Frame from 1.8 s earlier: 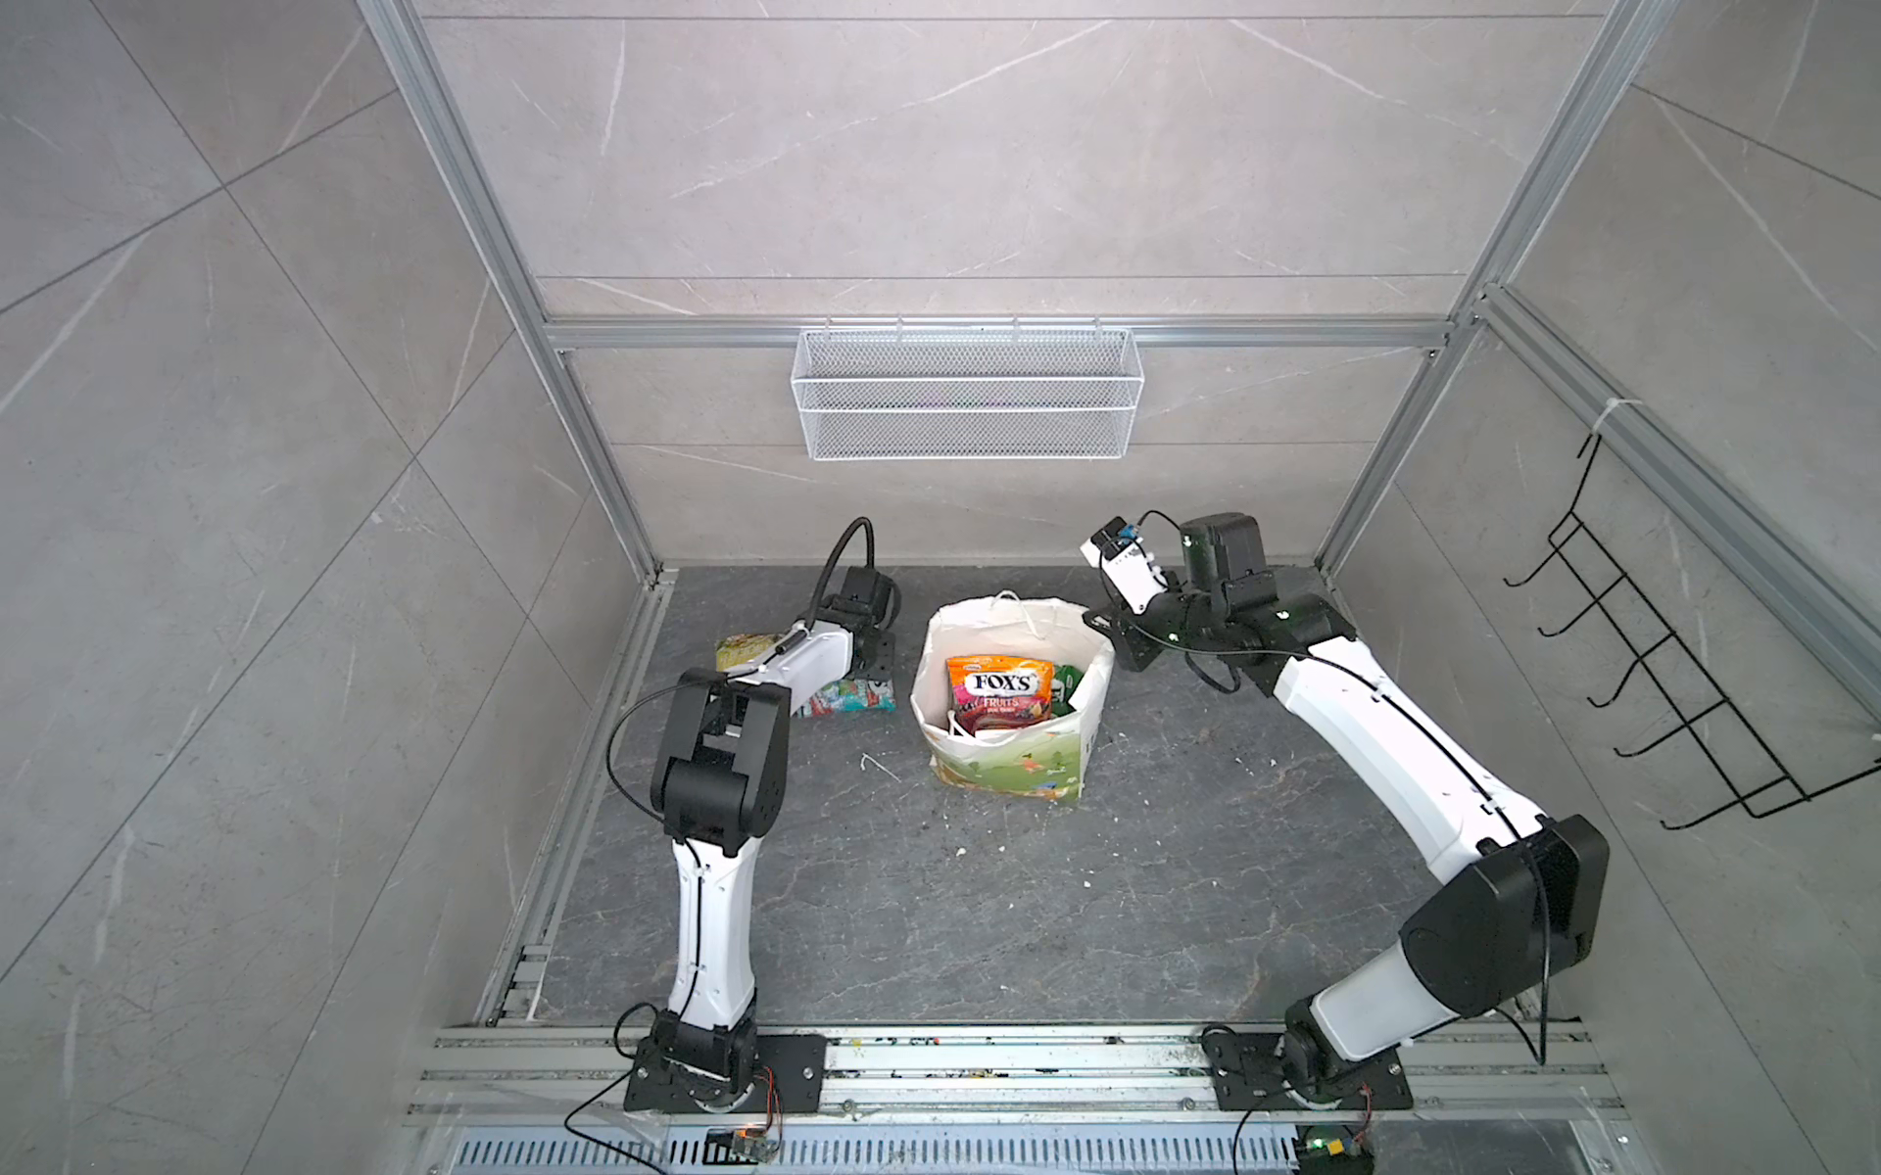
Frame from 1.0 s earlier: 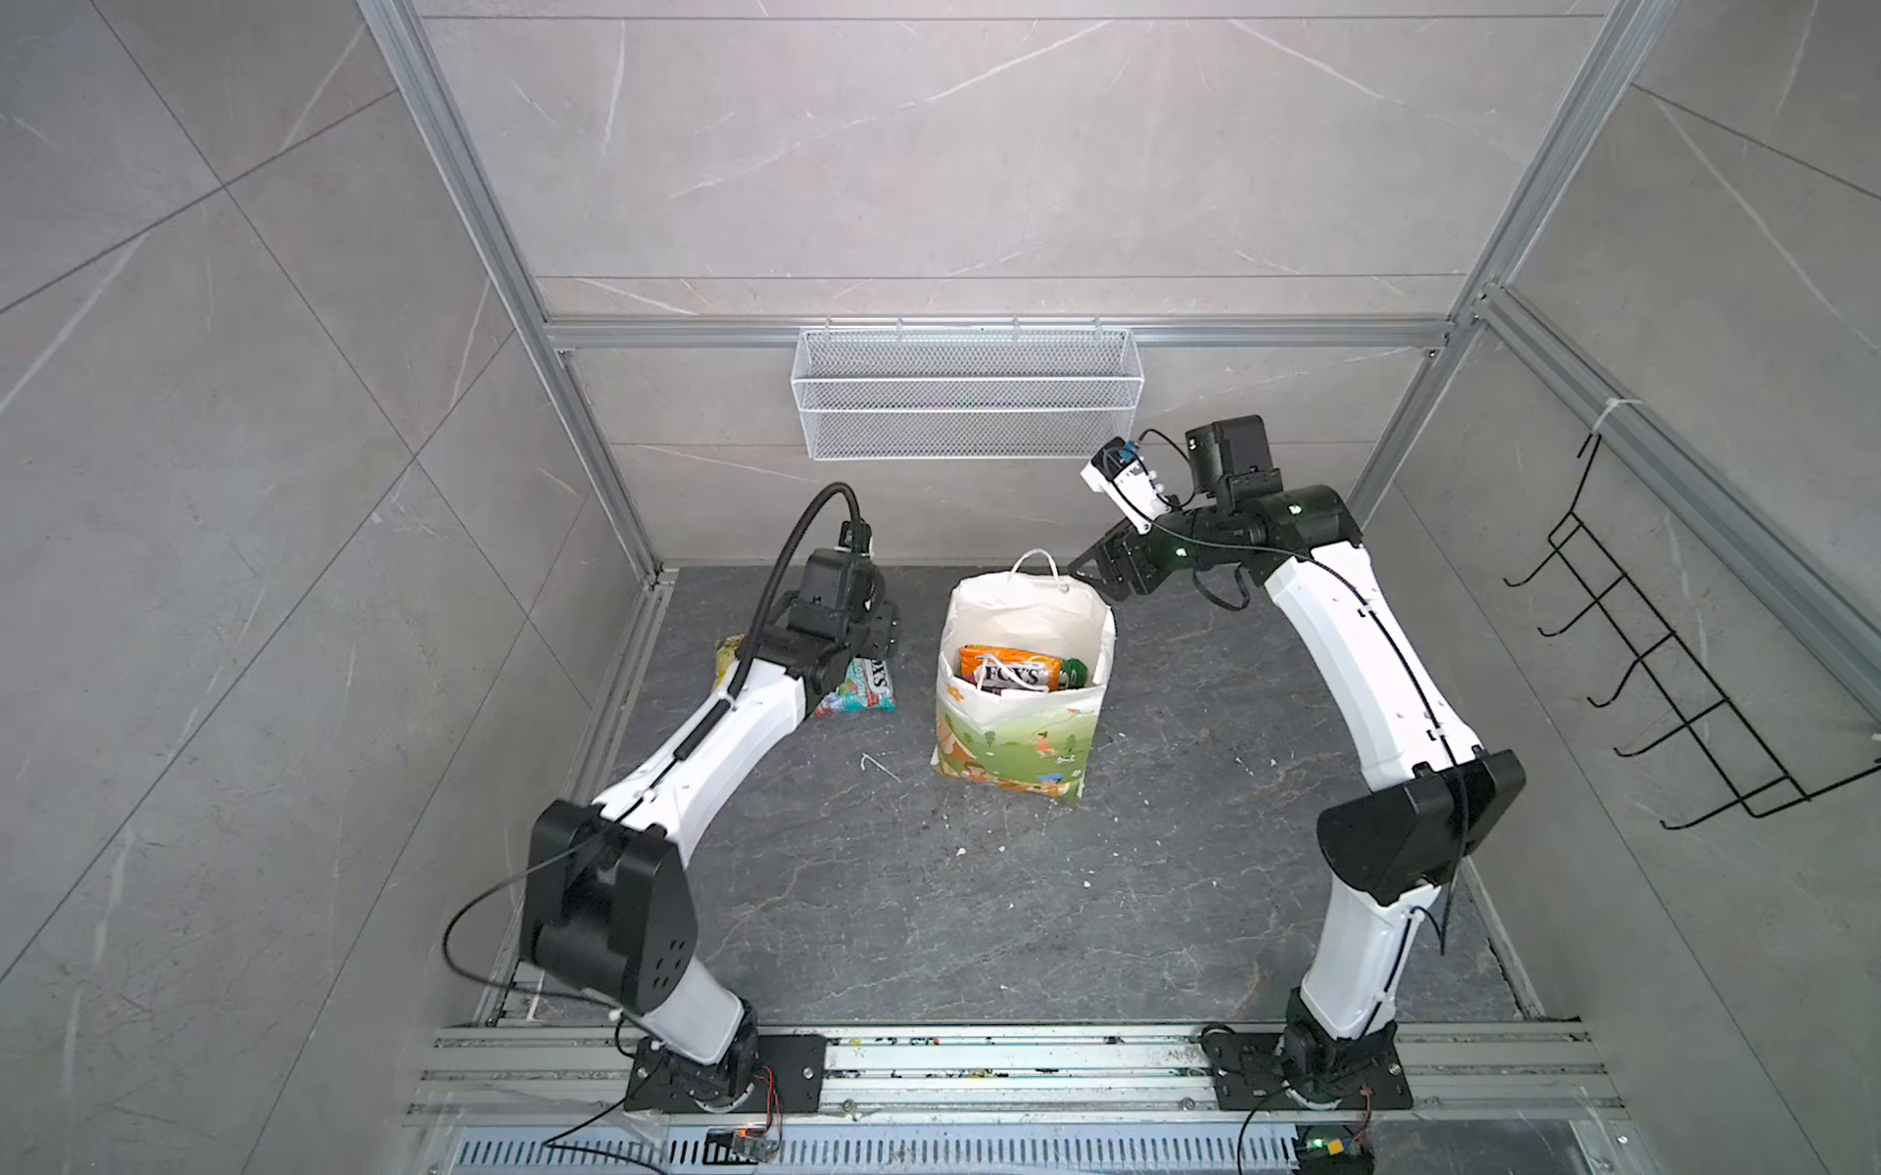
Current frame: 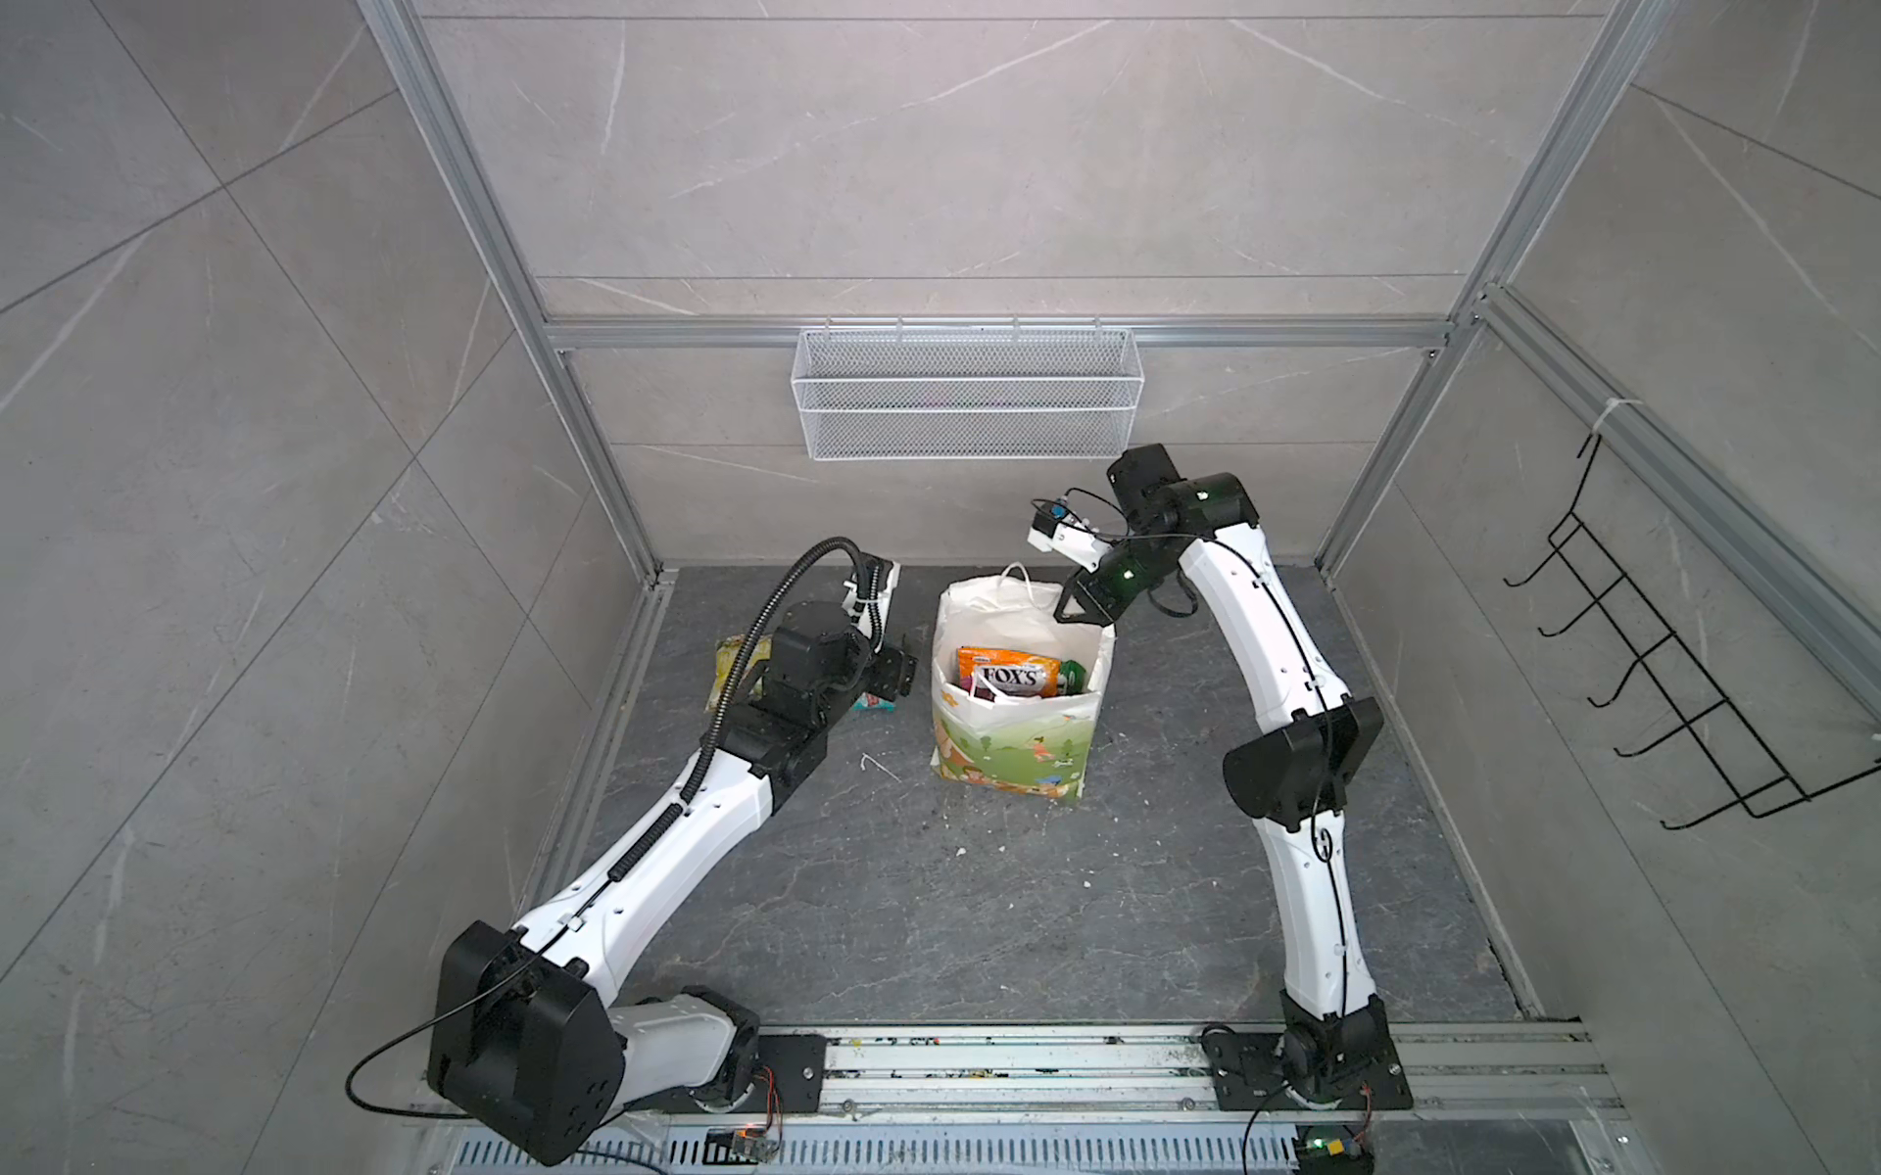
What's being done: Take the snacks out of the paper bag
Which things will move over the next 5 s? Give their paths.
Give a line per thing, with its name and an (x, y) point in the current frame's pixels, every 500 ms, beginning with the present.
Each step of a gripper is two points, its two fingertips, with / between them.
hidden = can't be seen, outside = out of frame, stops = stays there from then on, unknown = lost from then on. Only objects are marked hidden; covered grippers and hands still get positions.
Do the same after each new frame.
white paper bag: (1020, 687) (1029, 681) (1076, 623) (1085, 623) (1055, 673) (1052, 699) stops
orange Fox's candy packet: (1005, 679) (1012, 670) (1064, 629) (1079, 629) (1046, 661) (1043, 699) stops
green Fox's candy packet: (1058, 679) (1066, 669) (1093, 620) (1099, 643) (1064, 679) (1061, 690) stops
purple snack packet: hidden hidden (1058, 676) (1067, 670) (1043, 711) (1038, 746) (1040, 750) (1027, 750) (1021, 743) (1028, 746) (1040, 757)
robot's left gripper: (865, 609)/(921, 629) (850, 627)/(904, 641) (847, 625)/(899, 640) (853, 621)/(903, 638) (932, 637)/(970, 668) (989, 652)/(1016, 697) (1025, 672)/(1040, 717) (1034, 651)/(1045, 697) (1033, 672)/(1038, 699) (1033, 690)/(1034, 692) (1040, 699)/(1041, 700)
robot's right gripper: (1059, 619)/(1065, 612) (1073, 602)/(1074, 601) (1106, 540)/(1107, 538) (1096, 601)/(1097, 600) (1083, 636)/(1084, 635) stops

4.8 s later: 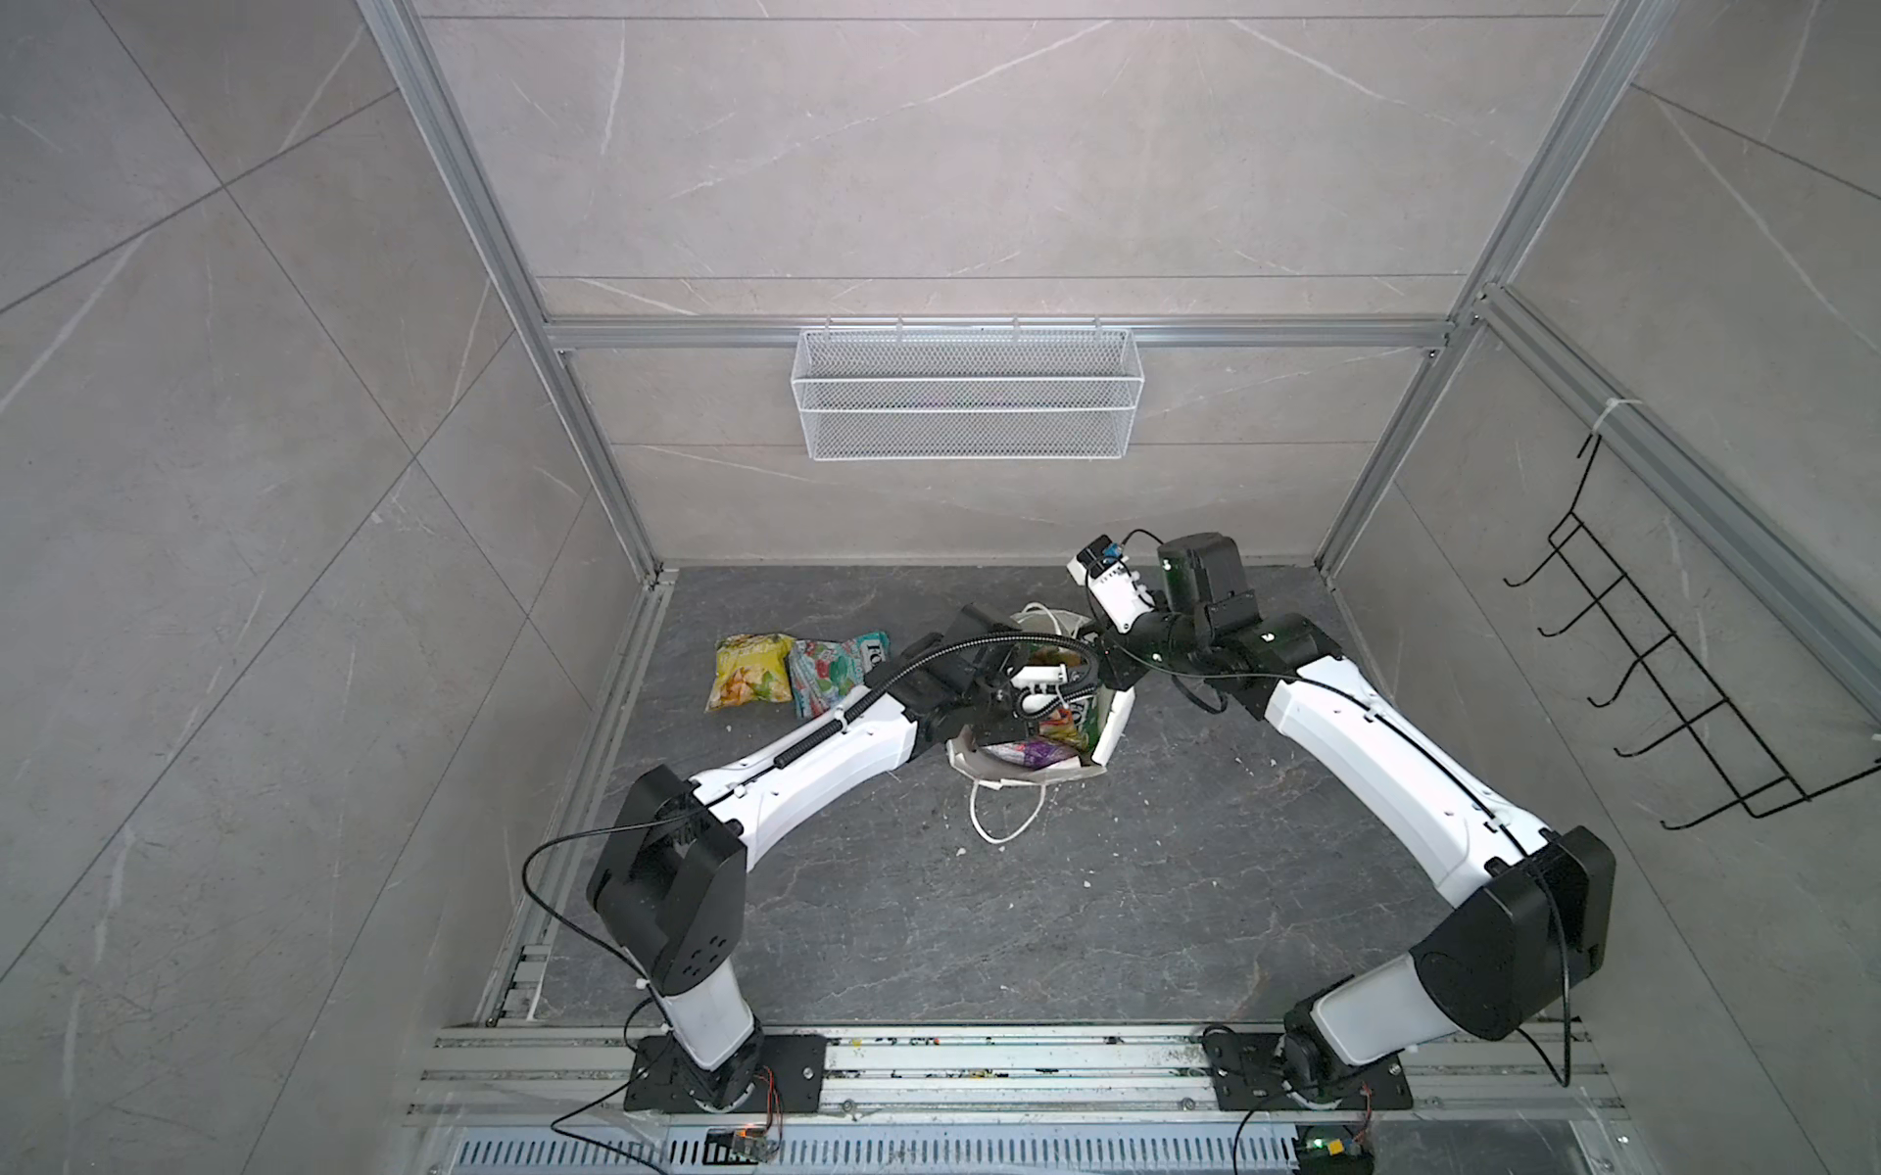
white paper bag: (1040, 699) (1058, 714) (1060, 714) (1063, 702) (1069, 694) (1069, 697) (1079, 687) stops
orange Fox's candy packet: (1043, 705) (1055, 723) (1061, 725) (1054, 703) (1001, 664) (868, 578) (872, 620) (934, 631) (929, 642) (944, 659) (944, 676)
robot's left gripper: (1038, 697)/(1038, 698) (1043, 714)/(1044, 715) (1054, 699)/(1055, 700) (1044, 668)/(1044, 669) (1001, 630)/(1002, 631) (824, 559)/(825, 560) (865, 605)/(866, 605) (927, 606)/(928, 606) (927, 610)/(928, 609) (915, 626)/(916, 626) (909, 652)/(910, 652)
robot's right gripper: (1076, 636)/(1077, 635) (1075, 633)/(1076, 632) (1075, 633)/(1076, 632) (1090, 621)/(1092, 620) (1107, 612)/(1108, 612) (1111, 611)/(1113, 610) (1129, 607)/(1130, 607) stops

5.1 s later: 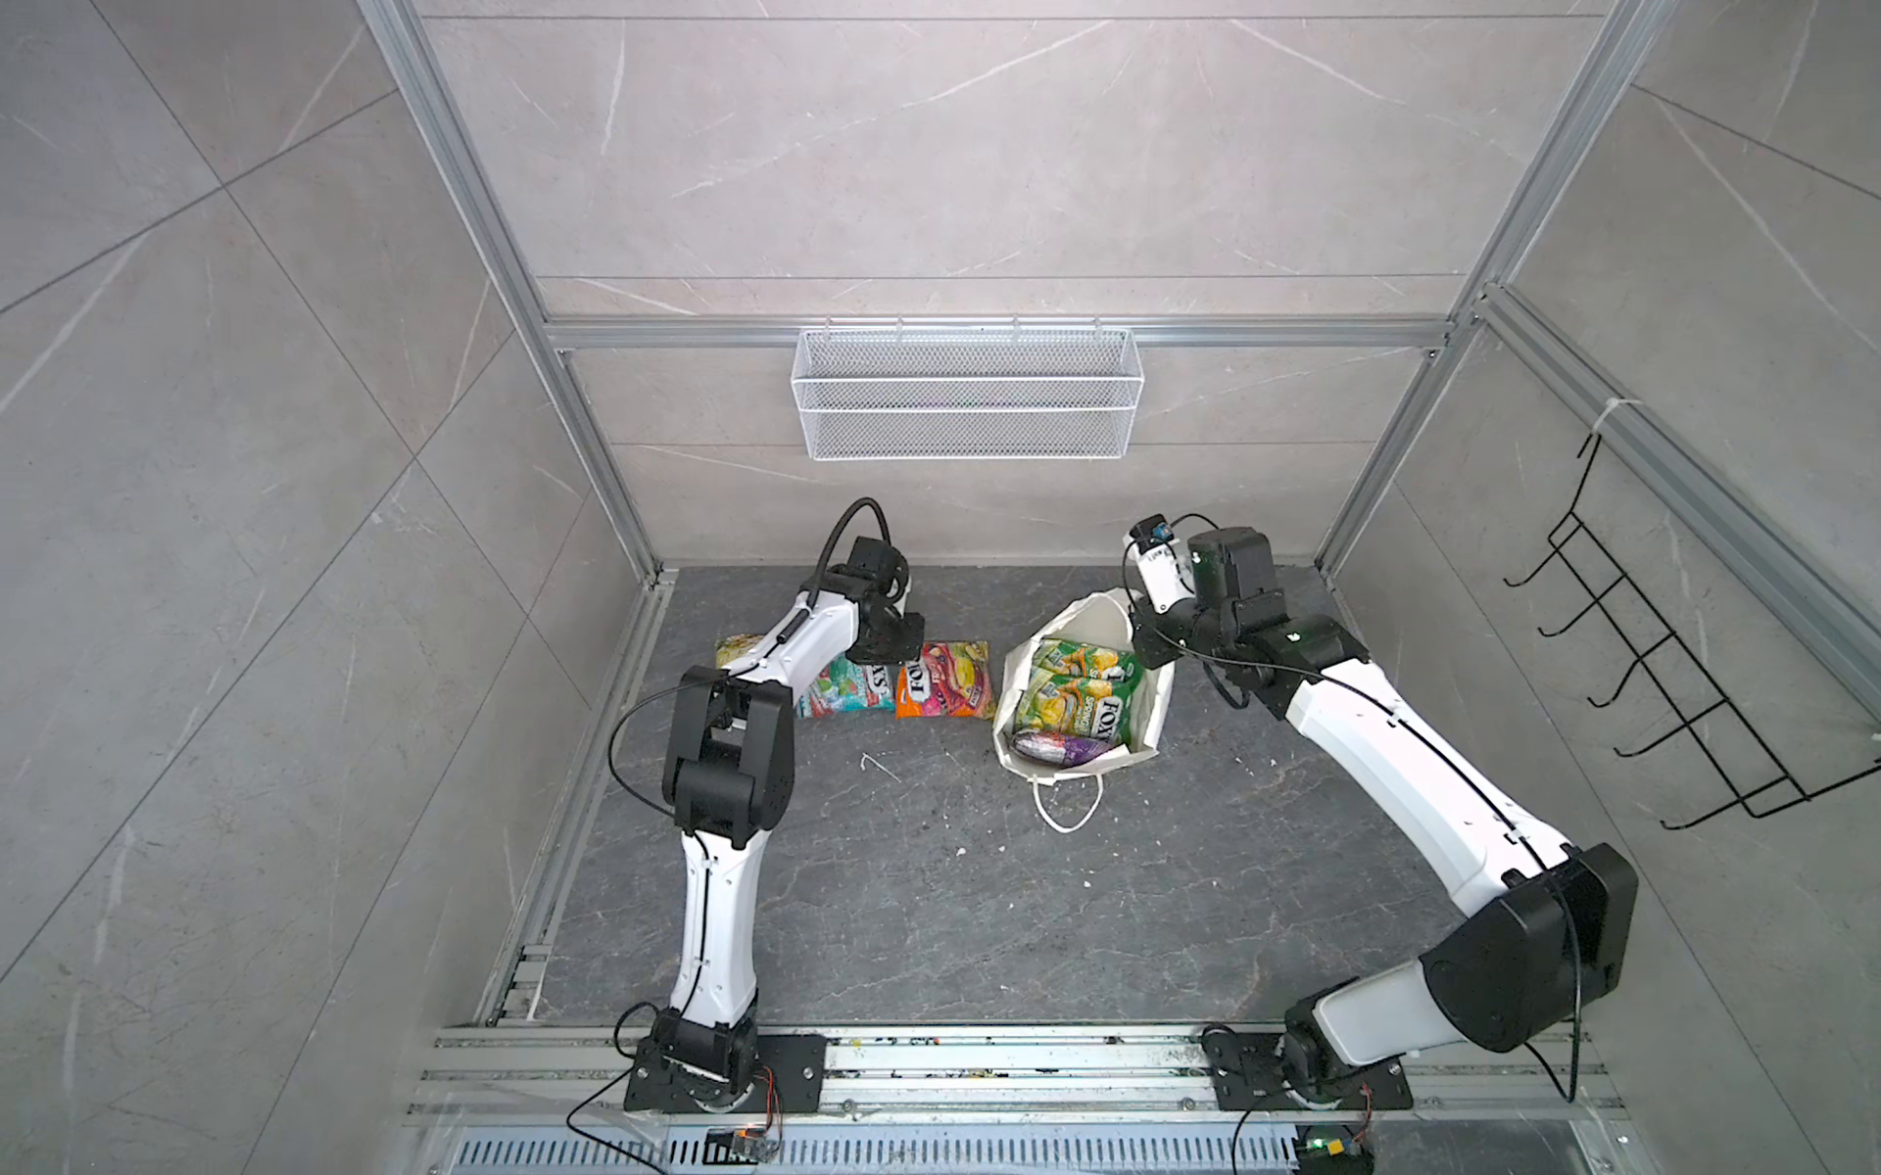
robot's left gripper: (908, 655)/(909, 655) (887, 652)/(909, 652) (825, 630)/(877, 631) (824, 673)/(876, 675) (833, 676)/(875, 683) (831, 667)/(874, 679) (841, 586)/(892, 602) (910, 644)/(949, 670) (969, 664)/(999, 701) (993, 664)/(1017, 701) (1011, 683)/(1029, 720)
robot's right gripper: (1133, 609)/(1135, 608) (1135, 609)/(1136, 608) (1135, 609)/(1136, 608) (1135, 609)/(1136, 608) (1137, 608)/(1138, 607) (1137, 609)/(1139, 608) (1135, 611)/(1137, 610) (1114, 644)/(1115, 643) (1110, 653)/(1111, 652) stops

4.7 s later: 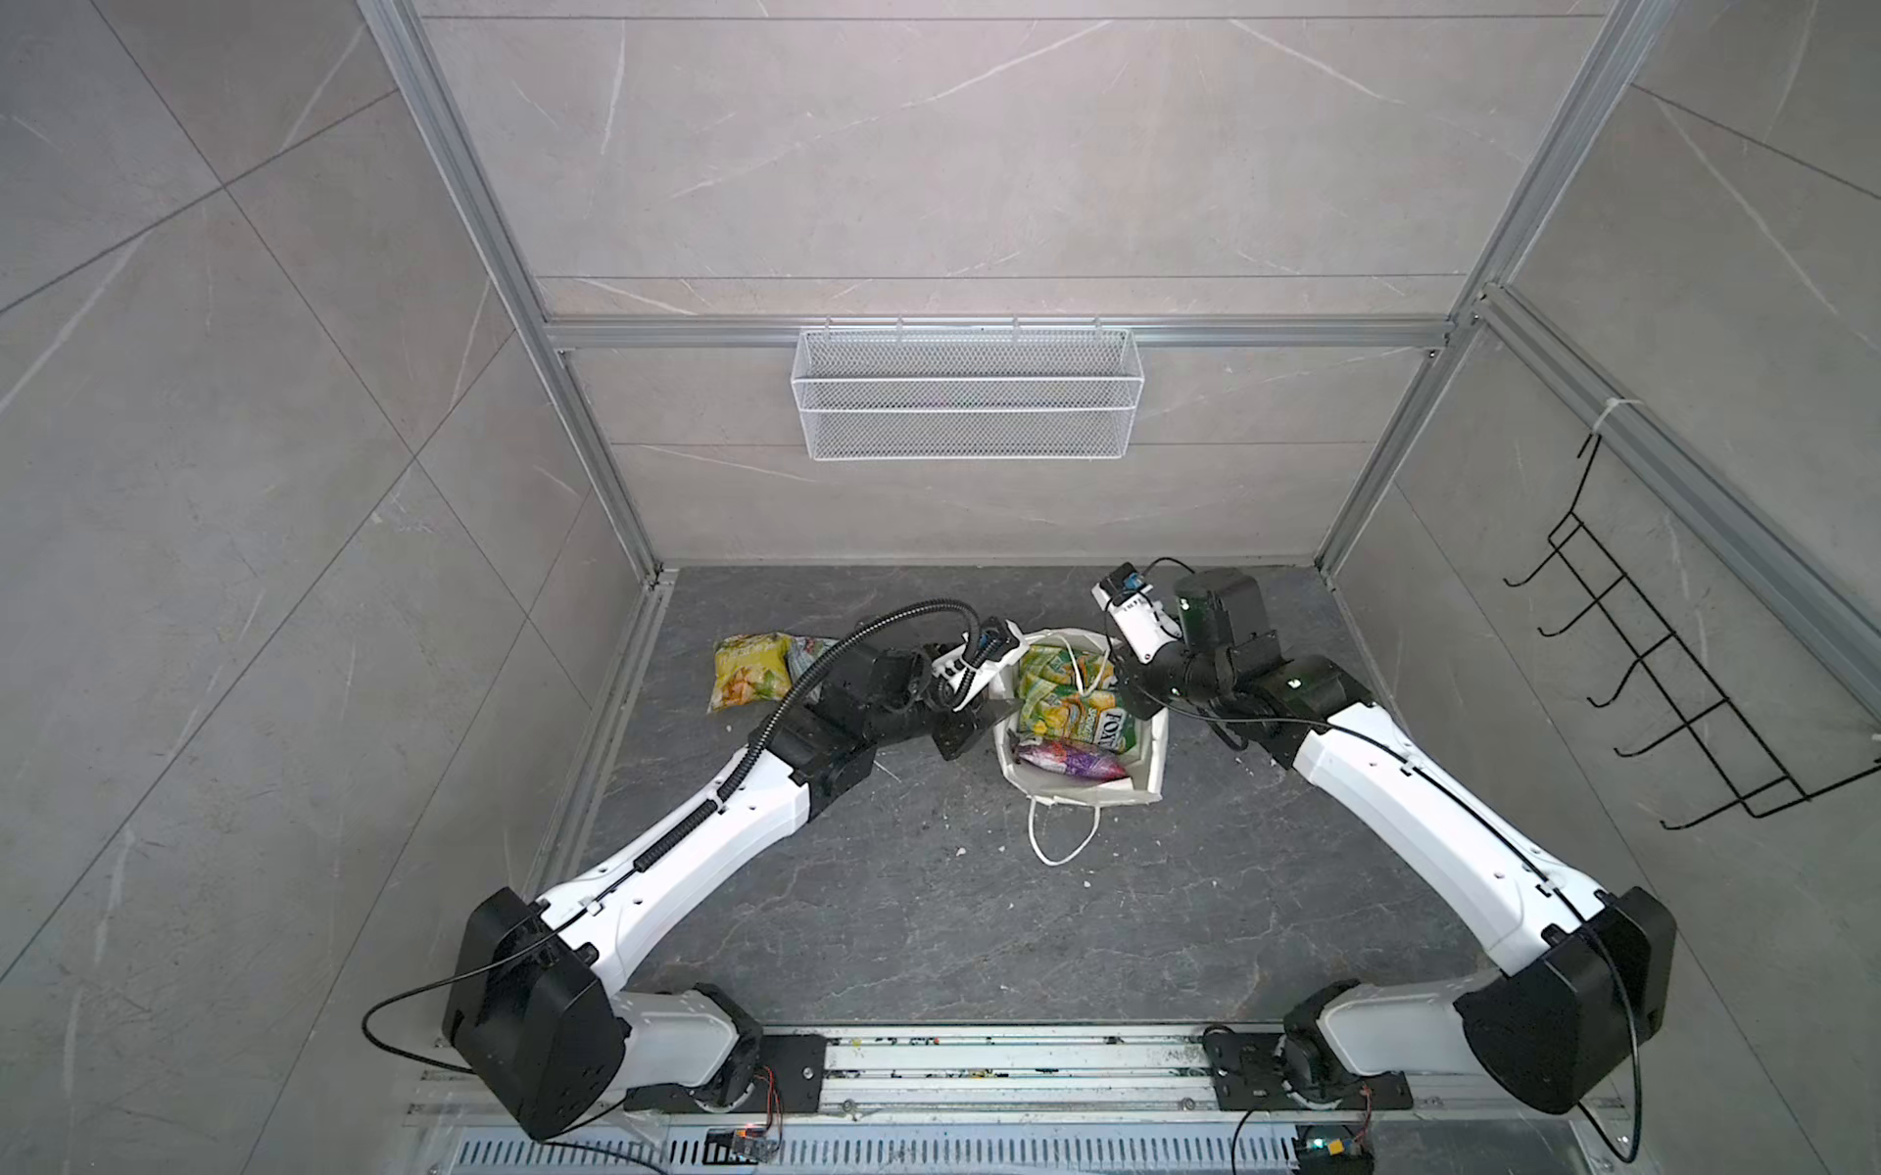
robot's left gripper: (999, 668)/(1021, 703) (1033, 689)/(1048, 729) (1053, 715)/(1058, 746) (1058, 704)/(1063, 737) (1062, 677)/(1067, 716) (1049, 688)/(1054, 726) (1047, 685)/(1054, 722) (1053, 693)/(1056, 722) (1088, 685)/(1087, 720) (1102, 675)/(1100, 710) (1098, 706)/(1098, 707)

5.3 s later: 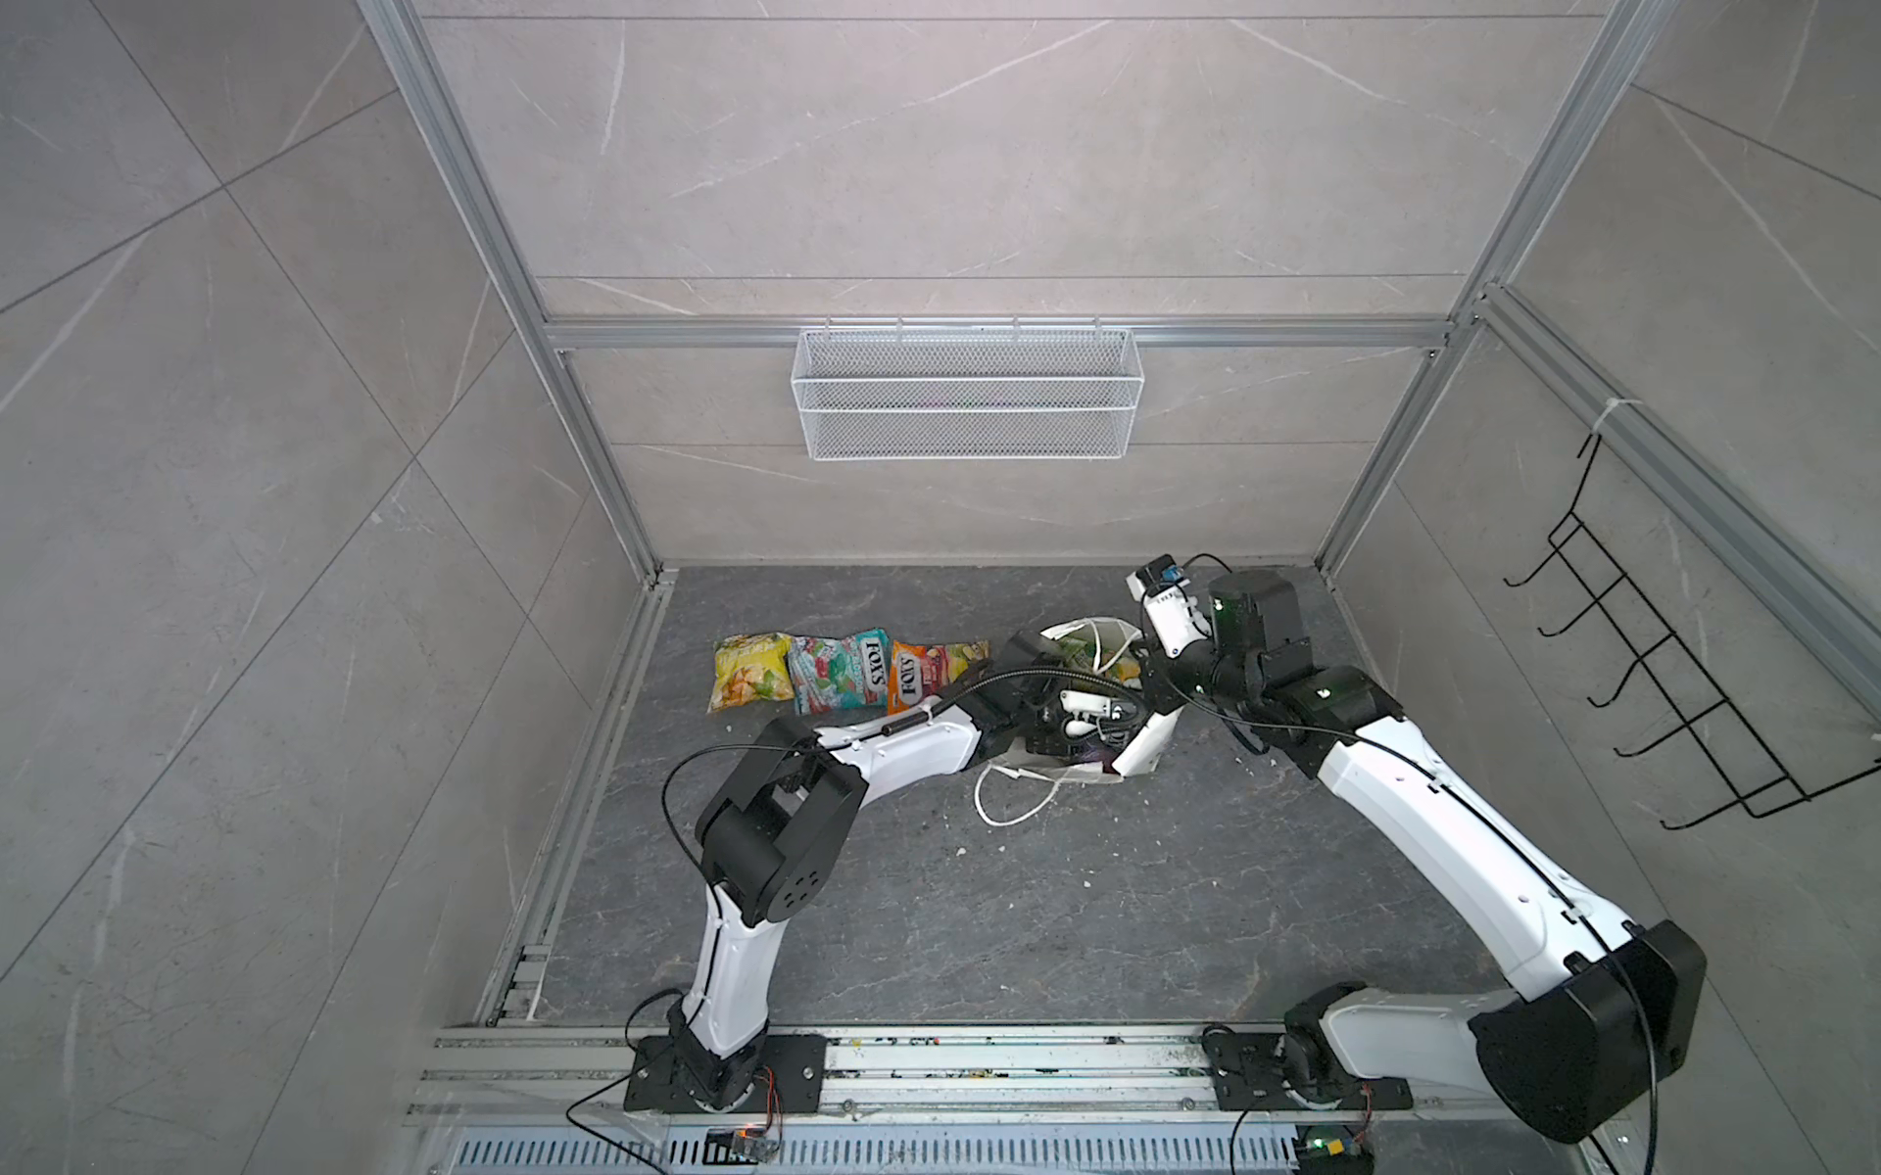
green Fox's candy packet: (1099, 690) (1101, 694) (1102, 696) (1107, 701) (1104, 705) (1086, 699) (998, 705) (863, 720) (791, 752) (784, 777) (768, 792)
robot's left gripper: (1094, 710)/(1094, 711) (1106, 685)/(1106, 686) (1104, 690)/(1105, 692) (1103, 698)/(1103, 699) (1090, 686)/(1090, 687) (1061, 684)/(1061, 685) (911, 642)/(912, 643) (793, 674)/(795, 674) (781, 734)/(782, 734) (781, 758)/(782, 757) (753, 762)/(754, 762)

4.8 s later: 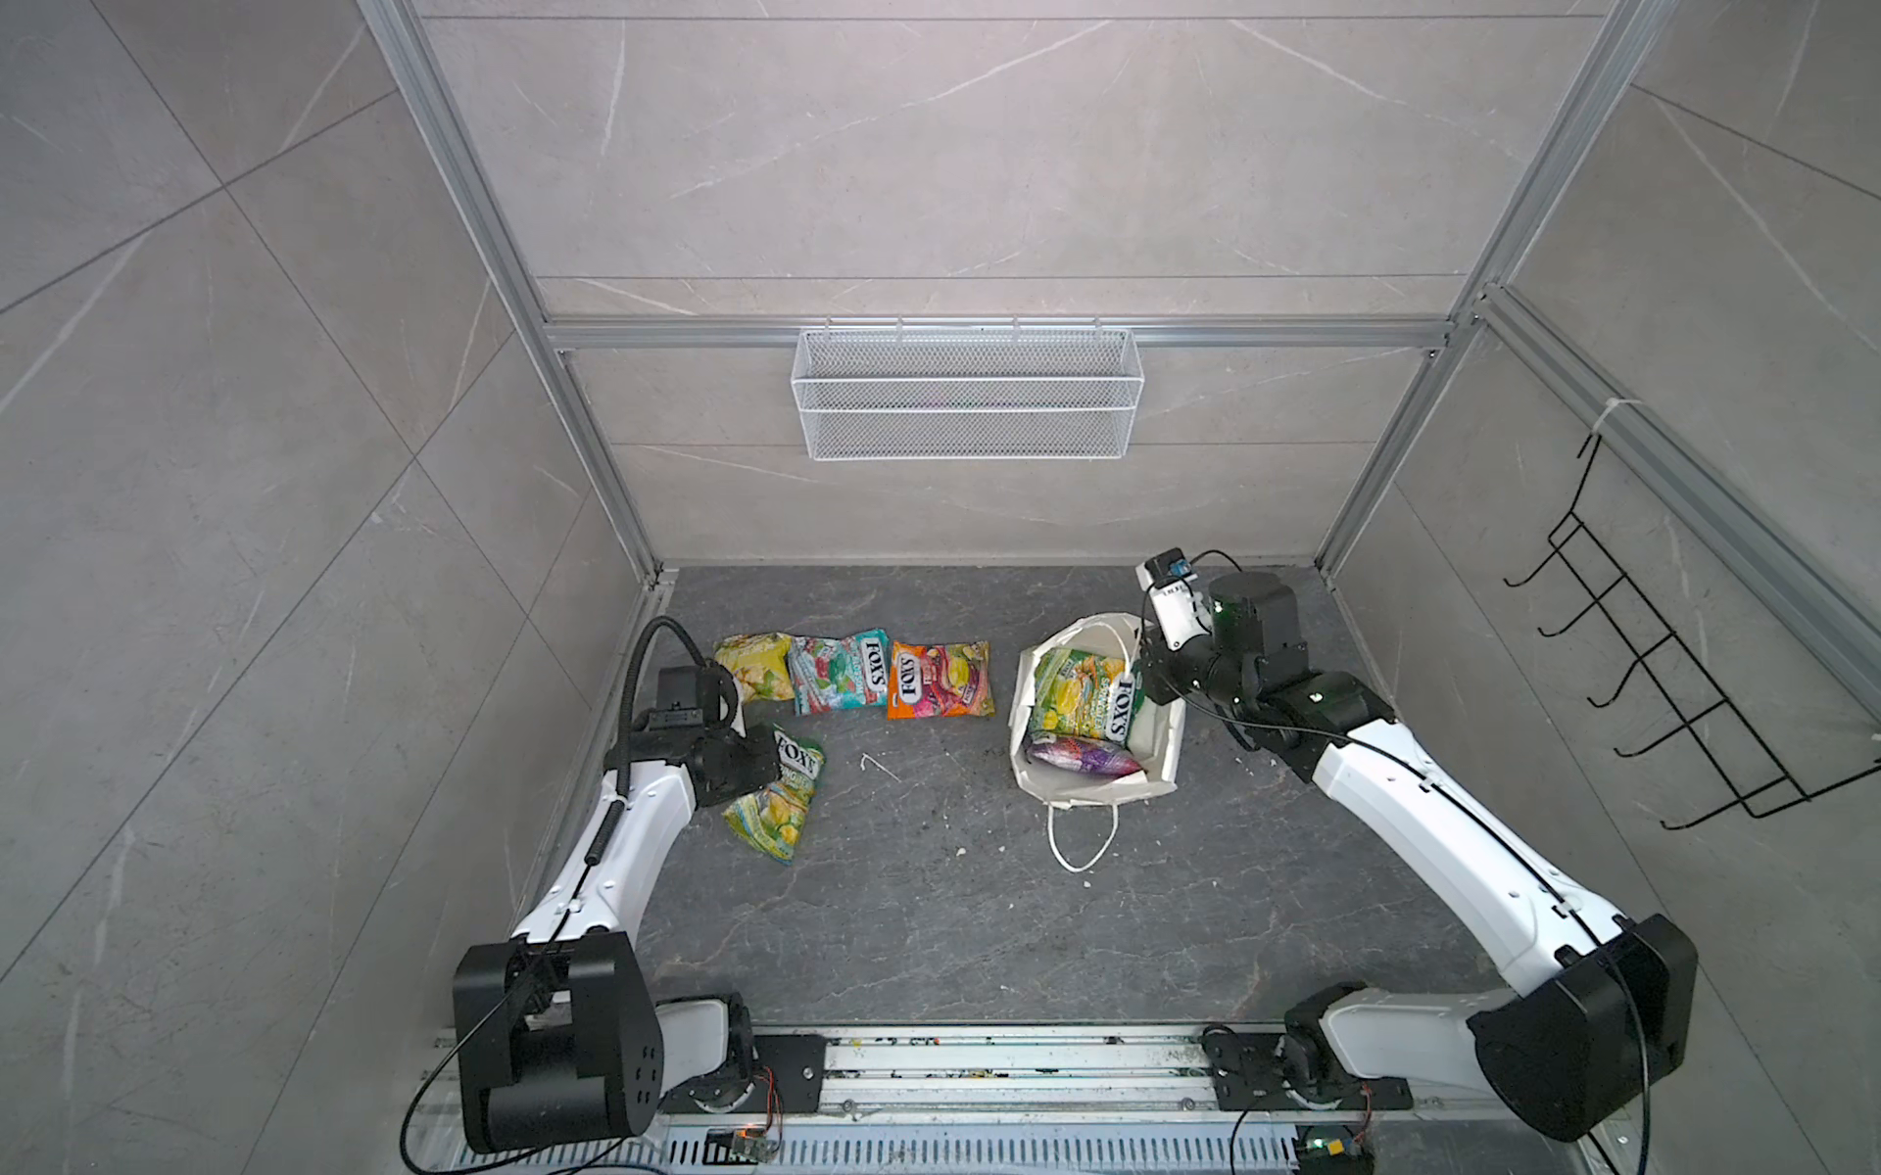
green Fox's candy packet: (773, 793) (760, 791) (749, 790) (747, 790) (747, 790) (745, 781) (744, 775) (744, 777) (744, 778) (737, 768) (735, 764)
robot's left gripper: (766, 768)/(767, 768) (734, 759)/(741, 756) (691, 766)/(756, 741) (726, 791)/(794, 760) (736, 793)/(795, 772) (731, 775)/(787, 765) (714, 750)/(778, 737) (712, 806)/(779, 780) (723, 794)/(780, 777) (718, 776)/(773, 769) (760, 678)/(821, 684)

